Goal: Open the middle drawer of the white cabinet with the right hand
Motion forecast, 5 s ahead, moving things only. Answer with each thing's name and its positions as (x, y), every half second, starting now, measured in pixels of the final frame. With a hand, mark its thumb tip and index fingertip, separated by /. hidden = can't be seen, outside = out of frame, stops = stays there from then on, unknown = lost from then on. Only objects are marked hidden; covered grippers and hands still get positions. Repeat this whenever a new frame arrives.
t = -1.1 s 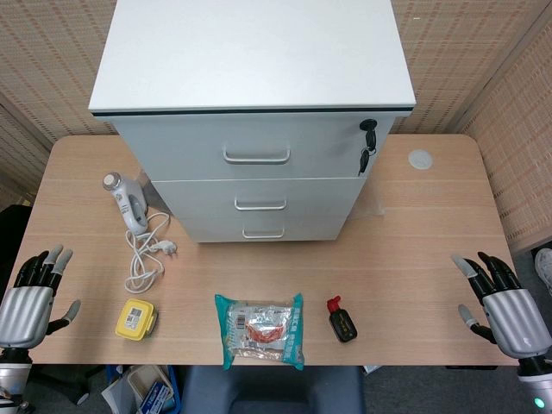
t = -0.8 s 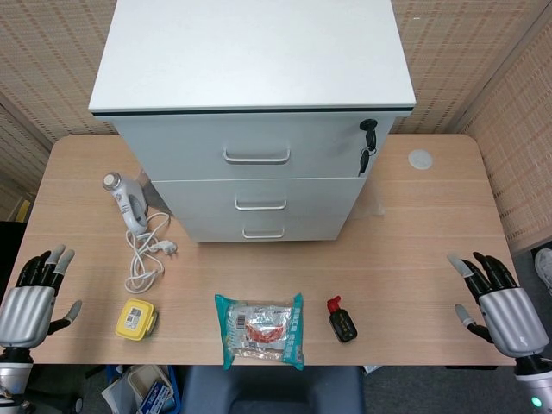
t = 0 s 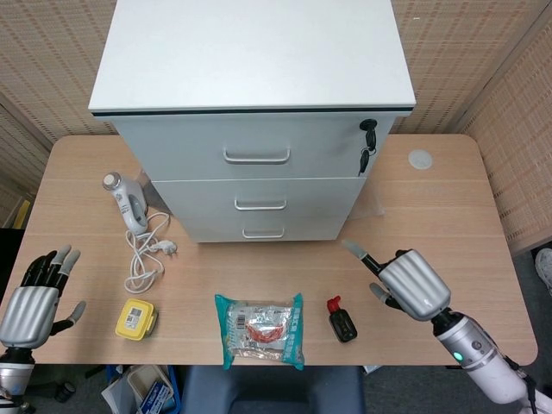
white middle drawer: (260, 198) (260, 198) (260, 198) (260, 198) (260, 198) (260, 199) (260, 201) (261, 208) (261, 216) (261, 223) (261, 229)
left robot hand: (83, 304)/(78, 252) (85, 304)/(80, 253) (85, 304)/(82, 253) (87, 303)/(84, 252) (87, 303)/(84, 252) (88, 303)/(84, 252) (88, 303)/(85, 252) stops
right robot hand: (373, 285)/(343, 242) (331, 262)/(301, 226) (312, 254)/(285, 221) (305, 243)/(280, 210) (300, 236)/(276, 205) (299, 236)/(275, 205) (301, 239)/(277, 208) (305, 251)/(280, 220) (309, 268)/(282, 237) (311, 285)/(283, 254) (314, 300)/(282, 271)

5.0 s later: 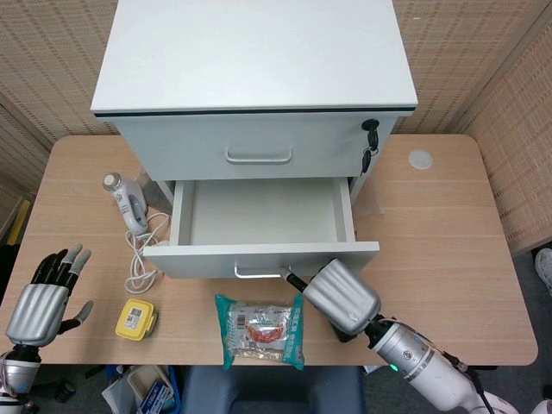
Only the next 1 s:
right robot hand: (314, 300)/(282, 271) (317, 306)/(280, 275) (361, 305)/(331, 275)

